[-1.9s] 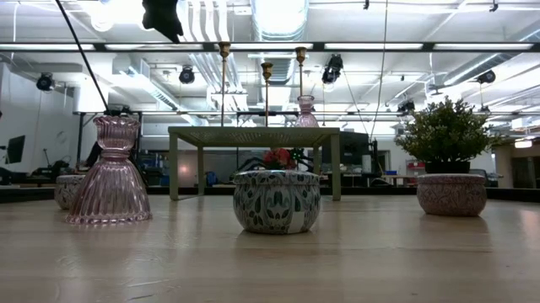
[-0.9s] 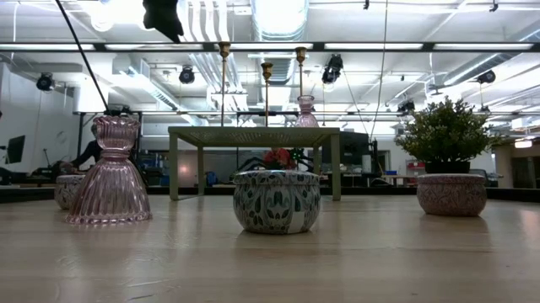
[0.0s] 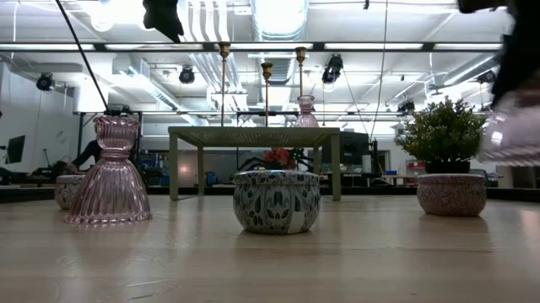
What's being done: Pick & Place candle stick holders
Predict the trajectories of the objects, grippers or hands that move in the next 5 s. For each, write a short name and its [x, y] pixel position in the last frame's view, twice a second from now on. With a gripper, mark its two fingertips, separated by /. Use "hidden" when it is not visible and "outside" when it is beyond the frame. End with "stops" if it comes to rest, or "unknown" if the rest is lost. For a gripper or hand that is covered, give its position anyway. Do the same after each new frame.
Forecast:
pink ribbed glass candle holder: [525, 115] [410, 79] [310, 60] [258, 85] [260, 103] [265, 106] [268, 111] stops
robot's right gripper: [492, 97]/[492, 110] [384, 61]/[390, 77] [295, 47]/[304, 59] [247, 77]/[258, 84] [246, 103]/[257, 106] [253, 105]/[264, 107] [257, 110]/[269, 112] [255, 112]/[268, 114] [254, 101]/[269, 104] [263, 75]/[275, 79] [276, 66]/[281, 68]

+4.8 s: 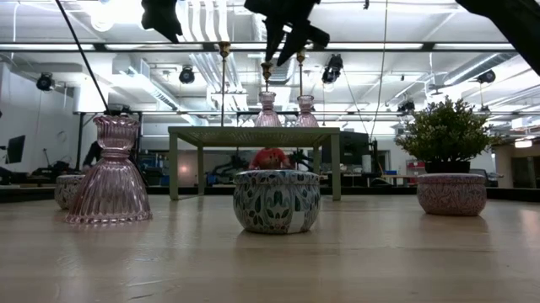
robot's right gripper: [268, 62]/[277, 66] [280, 77]/[280, 77] [272, 97]/[272, 97] [274, 104]/[274, 104] [275, 96]/[275, 96] [257, 94]/[257, 94] [263, 114]/[263, 114] [263, 120]/[263, 120] [267, 122]/[267, 122] stops

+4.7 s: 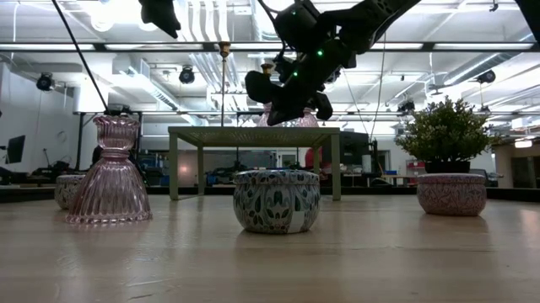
robot's left gripper: [178, 38]/[180, 30] [178, 38]/[180, 30] [178, 38]/[180, 30] [169, 39]/[171, 30] [145, 50]/[148, 41] [126, 44]/[116, 18] [92, 74]/[78, 41] [97, 95]/[79, 72] [96, 112]/[75, 88] [99, 135]/[54, 98] [118, 143]/[67, 116]
robot's right gripper: [269, 124]/[269, 124] [269, 124]/[269, 124] [272, 107]/[272, 107] [322, 85]/[323, 85] [369, 91]/[369, 91] [373, 91]/[373, 91] [384, 98]/[384, 98] [388, 100]/[388, 100] [388, 101]/[388, 101] [394, 104]/[394, 104] [394, 104]/[394, 104]

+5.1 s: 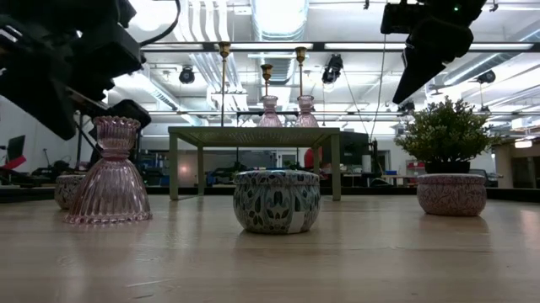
pink ribbed glass candle holder: [111, 173] [111, 173] [113, 173] [116, 173] [121, 173] [149, 151] [178, 130] [218, 81] [215, 87] [213, 93] [215, 99]
robot's left gripper: [115, 144]/[61, 119] [129, 154]/[75, 133] [149, 152]/[97, 127] [142, 151]/[102, 130] [141, 143]/[110, 127] [142, 140]/[115, 125] [198, 102]/[189, 87] [229, 62]/[234, 54] [229, 67]/[238, 63] [217, 84]/[228, 81] [218, 98]/[229, 95]

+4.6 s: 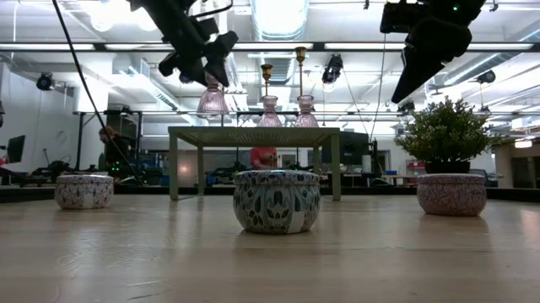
pink ribbed glass candle holder: [213, 94] [215, 101] [217, 107] [219, 112] stops
robot's left gripper: [216, 86]/[227, 82] [221, 99]/[232, 96] [225, 106]/[236, 102] [221, 110]/[233, 106] [217, 111]/[229, 108] [217, 112]/[229, 109] [215, 112]/[227, 109] [215, 112]/[227, 109] [215, 112]/[228, 109] [214, 108]/[232, 104] [215, 101]/[233, 96]

